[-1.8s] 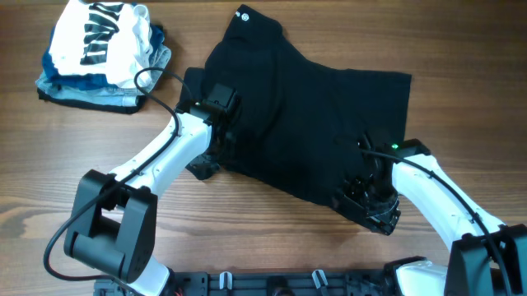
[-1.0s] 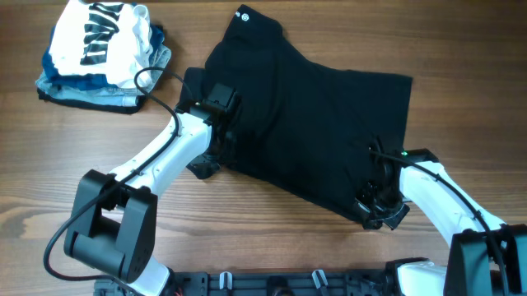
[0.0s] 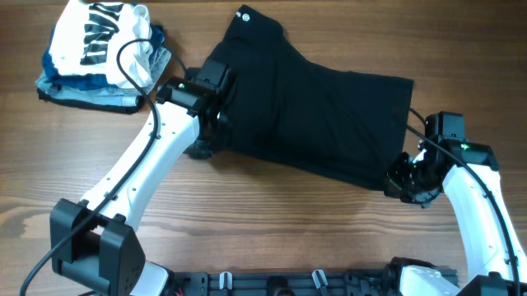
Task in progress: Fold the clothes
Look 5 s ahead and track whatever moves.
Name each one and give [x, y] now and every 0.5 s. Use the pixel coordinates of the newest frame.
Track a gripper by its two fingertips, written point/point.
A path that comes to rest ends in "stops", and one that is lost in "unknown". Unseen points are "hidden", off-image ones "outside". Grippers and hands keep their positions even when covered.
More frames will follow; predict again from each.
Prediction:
black t-shirt: [302, 110] [299, 105] [296, 105] [293, 104] [290, 104] [289, 105] [285, 109] [282, 111] stops
robot's left gripper: [212, 143]/[212, 143] [230, 103]/[230, 103] [216, 96]/[254, 98] [216, 59]/[258, 65] [207, 24]/[242, 31] [208, 69]/[240, 77] [196, 106]/[230, 114] [187, 114]/[222, 120] [199, 15]/[236, 18] [216, 39]/[242, 40] [234, 45]/[234, 45]
robot's right gripper: [390, 186]/[390, 186] [390, 151]/[390, 151] [381, 128]/[394, 138] [394, 80]/[419, 93] [396, 67]/[424, 78] [394, 71]/[424, 82] [393, 73]/[424, 84] [393, 74]/[427, 85] [391, 64]/[421, 72] stops

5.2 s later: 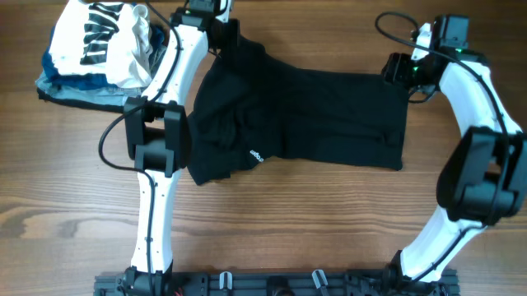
black t-shirt: [282, 113] [283, 111] [284, 109] [287, 107] [288, 111] [289, 128] [291, 128] [290, 128] [289, 128] [298, 126] [292, 126]
robot's left gripper: [233, 37]/[233, 37] [234, 35]/[234, 35] [233, 38]/[233, 38] [225, 40]/[225, 40] [227, 58]/[228, 58] [219, 97]/[219, 97] [222, 142]/[224, 142] [191, 140]/[229, 142] [162, 88]/[205, 84] [162, 87]/[205, 82] [161, 80]/[204, 75]
robot's right gripper: [384, 73]/[410, 80] [388, 81]/[412, 86] [398, 76]/[399, 76] [406, 48]/[407, 48] [405, 66]/[405, 66] [421, 97]/[421, 97] [421, 101]/[422, 102] [412, 95]/[438, 100] [401, 114]/[413, 119] [414, 109]/[415, 109] [397, 93]/[398, 94]

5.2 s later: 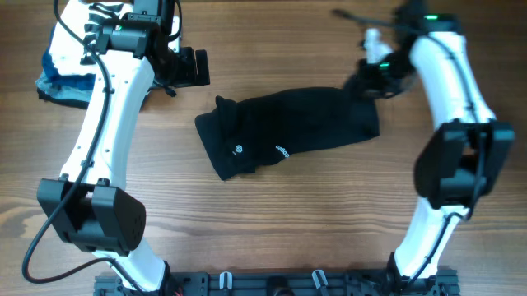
black t-shirt: [284, 127] [275, 132] [275, 132] [277, 131] [264, 127] [257, 123] [266, 120] [285, 120] stops
robot's left gripper: [161, 81]/[204, 76] [161, 82]/[204, 78] [199, 135]/[233, 131] [211, 146]/[241, 141] [219, 145]/[219, 145] [191, 114]/[191, 114] [257, 99]/[257, 99] [318, 117]/[318, 117] [307, 99]/[340, 117] [232, 19]/[277, 29] [184, 46]/[227, 44]
robot's right gripper: [345, 97]/[346, 98] [287, 115]/[316, 111] [311, 87]/[342, 86] [311, 88]/[342, 87] [321, 86]/[331, 87] [304, 116]/[304, 116] [301, 127]/[301, 127] [310, 110]/[310, 110] [351, 56]/[357, 60] [328, 84]/[344, 89] [324, 88]/[324, 88]

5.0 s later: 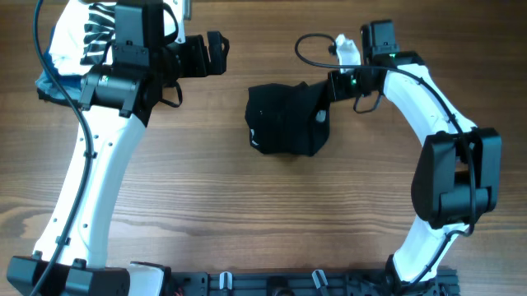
black t-shirt: [287, 118] [290, 116] [281, 118] [271, 121] [266, 124] [249, 125] [228, 124] [226, 124] [224, 121] [220, 112] [207, 90]
robot's left gripper: [184, 46]/[227, 44] [184, 56]/[227, 53] [184, 56]/[227, 54] [179, 61]/[223, 58] [226, 111]/[248, 112] [244, 143]/[244, 143] [183, 118]/[190, 119] [231, 120]/[262, 139] [218, 121]/[250, 141] [227, 122]/[242, 133] [222, 95]/[225, 97]
robot's right gripper: [324, 88]/[324, 88] [315, 107]/[340, 108] [296, 116]/[319, 118] [275, 110]/[301, 112] [328, 64]/[353, 76] [330, 65]/[355, 77] [330, 66]/[357, 78] [331, 66]/[357, 78] [331, 71]/[357, 81] stops

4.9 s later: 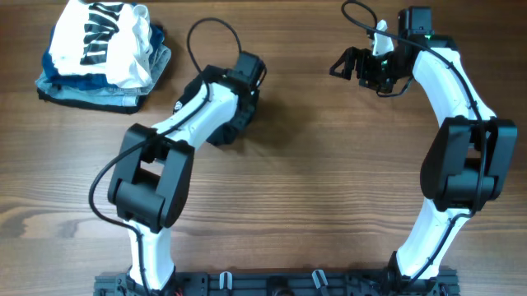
black t-shirt: [217, 105] [165, 29] [82, 25] [103, 29] [106, 31] [109, 33] [111, 34] [106, 30] stops
robot's left gripper: [225, 111]/[228, 113] [165, 7]/[170, 8] [79, 12]/[84, 13] [101, 16]/[143, 28] outside [96, 30]/[133, 21] [92, 36]/[131, 25] [80, 14]/outside [84, 25]/[130, 9] stops
robot's right gripper: [332, 72]/[359, 82] [332, 72]/[359, 82] [328, 74]/[356, 84] [327, 75]/[355, 84] [325, 76]/[354, 86] [326, 79]/[354, 89] [321, 80]/[350, 88] [331, 47]/[364, 43] [353, 46]/[396, 32] [355, 59]/[398, 48] [375, 101]/[427, 88]

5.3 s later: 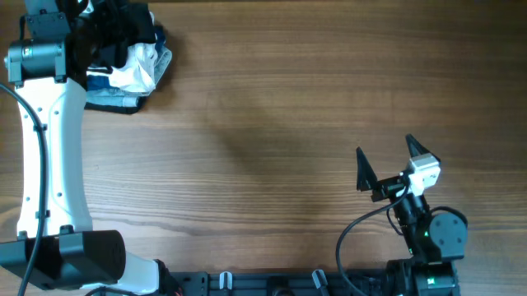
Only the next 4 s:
robot's left gripper: [84, 25]/[131, 10] [84, 25]/[131, 10] [84, 25]/[131, 10] [94, 37]/[140, 23] [83, 42]/[136, 30] [117, 133]/[161, 125] [126, 153]/[167, 148] [129, 154]/[169, 150] [133, 159]/[173, 154]
robot's right gripper: [360, 148]/[405, 135] [355, 160]/[398, 147] stops

